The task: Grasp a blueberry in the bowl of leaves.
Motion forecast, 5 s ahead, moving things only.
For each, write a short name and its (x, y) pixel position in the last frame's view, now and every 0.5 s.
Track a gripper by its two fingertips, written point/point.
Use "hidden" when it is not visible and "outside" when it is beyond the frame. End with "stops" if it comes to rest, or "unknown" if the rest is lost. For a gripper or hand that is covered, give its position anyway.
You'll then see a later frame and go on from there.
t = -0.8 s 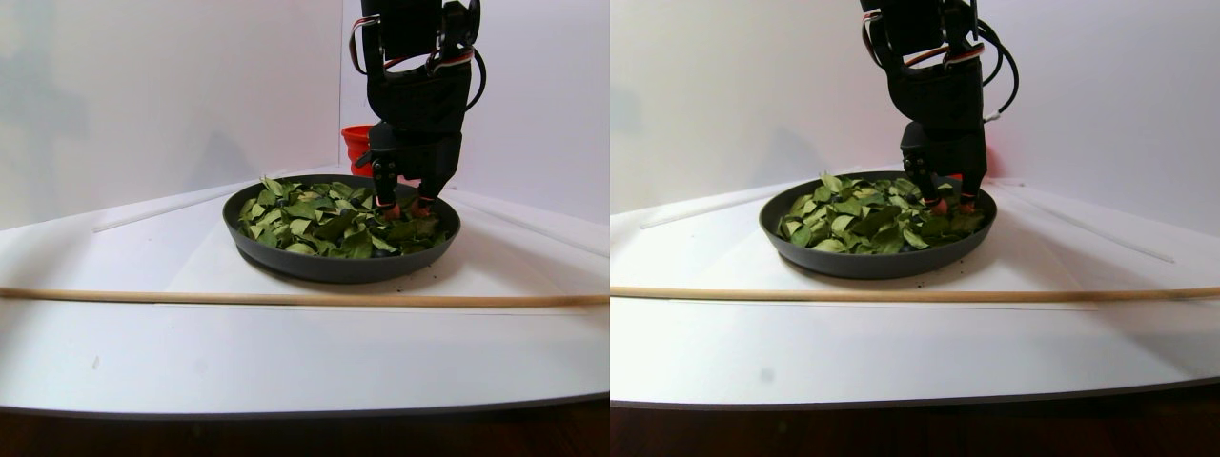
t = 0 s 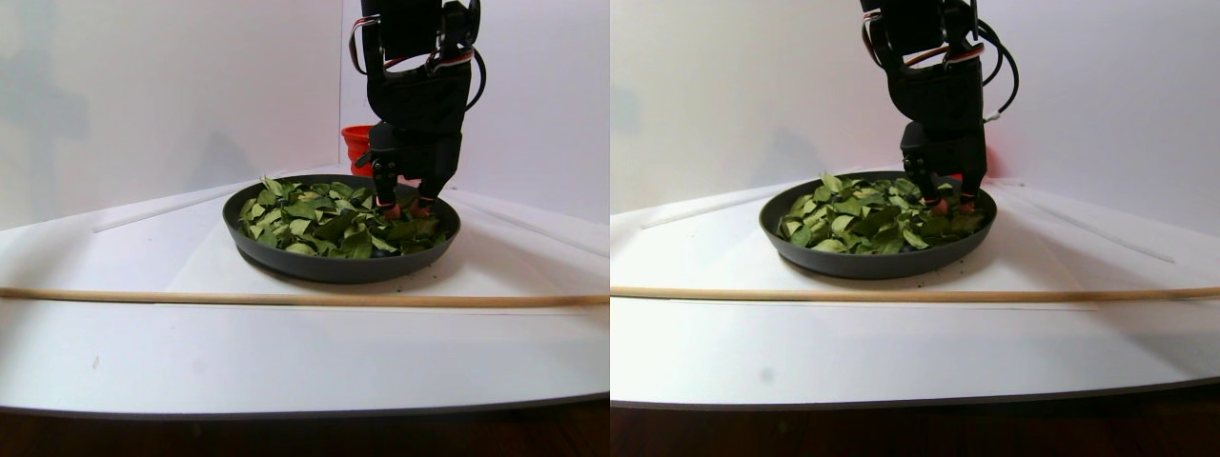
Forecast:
black robot gripper: (389, 211)/(423, 211) (385, 209)/(420, 208) (382, 202)/(414, 200) (379, 191)/(408, 187) (372, 184)/(400, 181) (367, 181)/(394, 177) (363, 179)/(390, 176) (357, 182)/(384, 179) (353, 190)/(380, 188) (348, 194)/(376, 192) (343, 198)/(372, 196)

